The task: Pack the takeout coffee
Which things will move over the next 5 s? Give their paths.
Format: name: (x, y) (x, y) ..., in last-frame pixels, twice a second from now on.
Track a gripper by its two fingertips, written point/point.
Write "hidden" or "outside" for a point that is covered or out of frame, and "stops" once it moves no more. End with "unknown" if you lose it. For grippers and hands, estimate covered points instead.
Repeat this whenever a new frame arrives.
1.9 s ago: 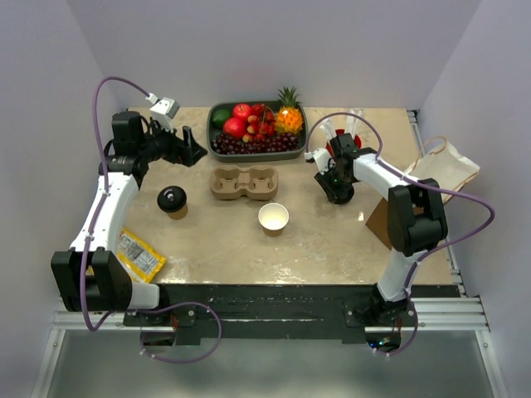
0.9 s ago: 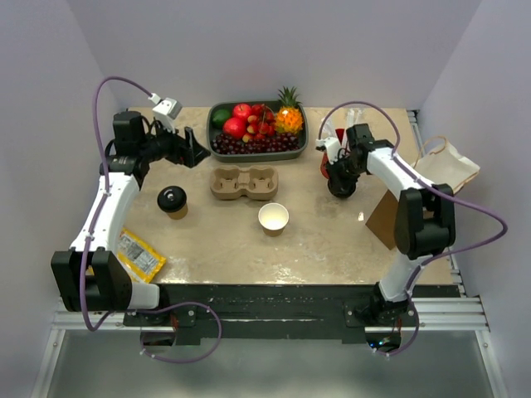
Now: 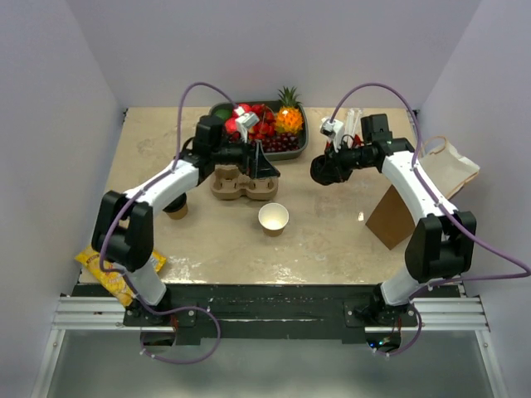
black cup lid: (323, 170) (321, 173) (320, 174) (321, 173) (321, 170) (304, 181) (290, 189) (288, 190) (284, 192) (278, 196) (274, 206)
black cup lid: (321, 170) (319, 173) (318, 174) (296, 198) (288, 207) stops
robot's left gripper: (269, 165)/(279, 173) (295, 169)/(305, 175) (302, 168)/(311, 173) (301, 171)/(311, 175) (300, 166)/(310, 171) (277, 142)/(280, 173) (291, 168)/(281, 196) (292, 182)/(287, 193) (286, 185)/(283, 192) (266, 183)/(266, 191) (261, 207)/(262, 211)
robot's right gripper: (318, 178)/(319, 177) (316, 181)/(317, 179) (313, 181)/(314, 180) (314, 181)/(315, 180) (314, 178)/(315, 176) (303, 188)/(304, 186) (293, 200)/(293, 198) (292, 199)/(292, 198) (290, 182)/(291, 175) (304, 173)/(312, 162) (286, 191)/(297, 179)

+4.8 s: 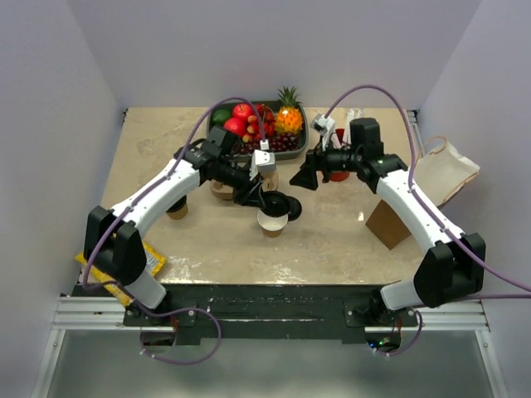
black cup lid: (275, 204) (274, 209) (273, 215) (272, 215) (269, 217) (267, 218) (273, 220) stops
robot's left gripper: (265, 200)/(266, 206) (261, 208)/(263, 210) (263, 215)/(265, 216) (261, 215)/(264, 216) (259, 213)/(263, 215) (260, 211)/(264, 213) (261, 208)/(265, 211) (251, 190)/(263, 199) (253, 208)/(264, 213) (252, 209)/(262, 211) (249, 211)/(259, 212)
robot's right gripper: (290, 182)/(300, 169) (286, 190)/(297, 179) (285, 203)/(297, 195) (282, 209)/(294, 202) (279, 210)/(292, 203) (277, 211)/(289, 203) (277, 212)/(290, 205) (275, 213)/(288, 205) (271, 210)/(282, 202) (274, 216)/(283, 208) (274, 218)/(284, 211)

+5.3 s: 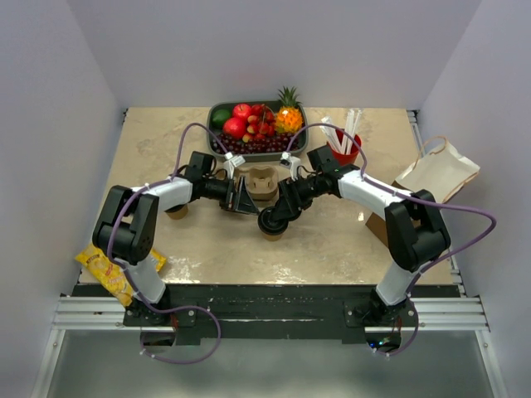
robot's left gripper: (250, 212)/(259, 213) (249, 212)/(259, 214) (247, 212)/(260, 214) (247, 213)/(260, 215) (247, 212)/(260, 214) (245, 210)/(259, 213) (246, 209)/(258, 213) (244, 208)/(255, 218) (255, 212)/(266, 221) (258, 212)/(270, 218) (260, 212)/(271, 218)
robot's right gripper: (274, 218)/(284, 212) (274, 218)/(284, 212) (273, 217)/(284, 212) (273, 217)/(284, 213) (274, 217)/(284, 216) (272, 213)/(282, 210) (273, 209)/(282, 208) (282, 205)/(291, 202) (284, 205)/(294, 203) (283, 207)/(292, 205) (280, 208)/(289, 205)

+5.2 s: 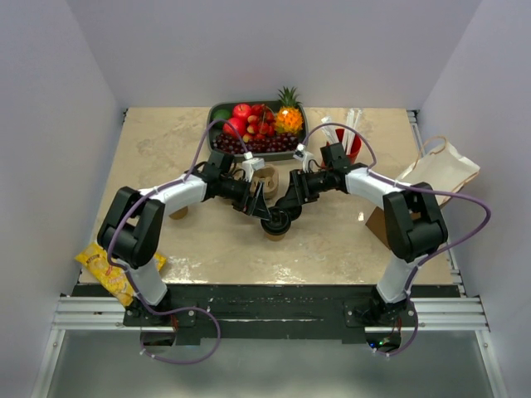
brown paper cup with white interior: (275, 224) (274, 224) (274, 225) (275, 227) (274, 227) (258, 225) (205, 221) (183, 220) stops
black cup lid: (275, 221) (275, 221) (274, 221) (275, 224) (274, 224) (258, 222) (204, 217) (183, 216) stops
robot's left gripper: (259, 213)/(271, 218) (259, 214)/(271, 218) (258, 215)/(268, 218) (259, 203)/(269, 212) (232, 173)/(246, 187) (179, 134)/(199, 143) (161, 136)/(185, 144) (158, 137)/(183, 145) (214, 143)/(223, 167) (239, 163)/(237, 180) (245, 166)/(243, 178)
robot's right gripper: (280, 208)/(289, 205) (279, 208)/(288, 206) (278, 209)/(287, 206) (282, 205)/(293, 197) (297, 232)/(298, 212) (270, 242)/(269, 225) (218, 238)/(217, 222) (208, 234)/(210, 217) (268, 178)/(274, 157) (331, 120)/(349, 106) (331, 126)/(349, 116)

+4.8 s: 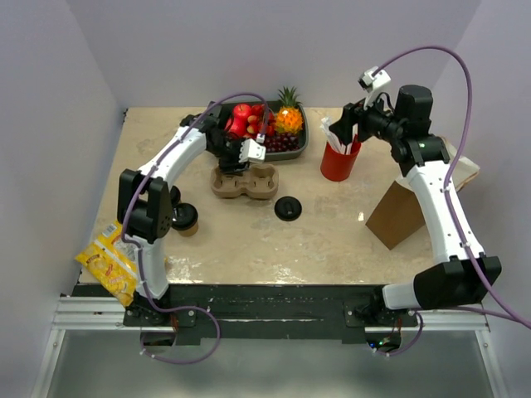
cardboard cup carrier: (244, 182) (244, 182) (244, 182) (244, 182) (245, 175) (243, 163) (250, 175) (255, 174) (258, 173) (269, 169) (297, 133)
brown paper bag: (421, 194) (421, 194) (421, 194) (421, 194) (421, 194) (421, 194) (421, 194) (421, 194) (421, 195) (402, 180) (368, 196)
robot's left gripper: (245, 163)/(243, 175) (246, 166)/(244, 179) (246, 169)/(245, 181) (247, 174)/(246, 184) (247, 171)/(246, 179) (243, 154)/(244, 163) (252, 172)/(253, 181) (260, 168)/(261, 177) (262, 169)/(264, 178) (268, 168)/(269, 177) (283, 109)/(286, 122)
robot's right gripper: (331, 127)/(348, 116) (332, 126)/(349, 116) (333, 126)/(350, 117) (333, 127)/(350, 118) (333, 126)/(350, 118) (349, 96)/(370, 86) (447, 111)/(471, 110) (458, 177)/(485, 180) (446, 193)/(456, 195) (432, 167)/(433, 167) (384, 173)/(384, 172)

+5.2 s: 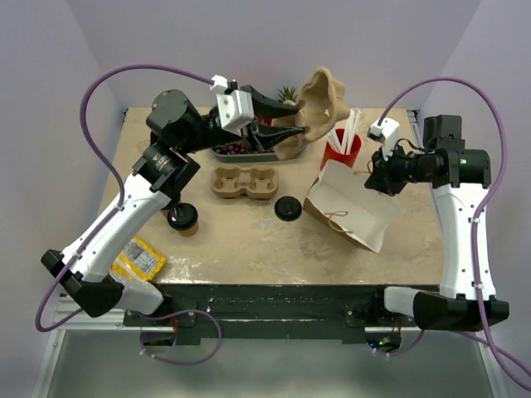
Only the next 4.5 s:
cardboard cup carrier: (311, 114) (332, 161) (332, 188) (338, 197) (335, 205) (331, 212) stops
brown paper bag: (351, 205) (331, 209) (330, 210) (323, 215) (324, 214) (324, 213) (326, 212) stops
robot's left gripper: (300, 110)/(303, 126) (327, 165)/(326, 181) (328, 178)/(326, 193) (338, 190)/(335, 204) (329, 196)/(325, 209) (326, 204)/(320, 216) (327, 204)/(322, 215) (326, 211)/(320, 221) (318, 211)/(314, 221) (323, 211)/(319, 221)
robot's right gripper: (366, 184)/(366, 183) (349, 183)/(349, 183) (345, 185)/(345, 185) (341, 185)/(341, 184) (343, 185)/(343, 184) (336, 189)/(336, 189) (334, 186)/(334, 185) (333, 184)/(334, 183) (332, 189)/(333, 188) (328, 193)/(329, 192)

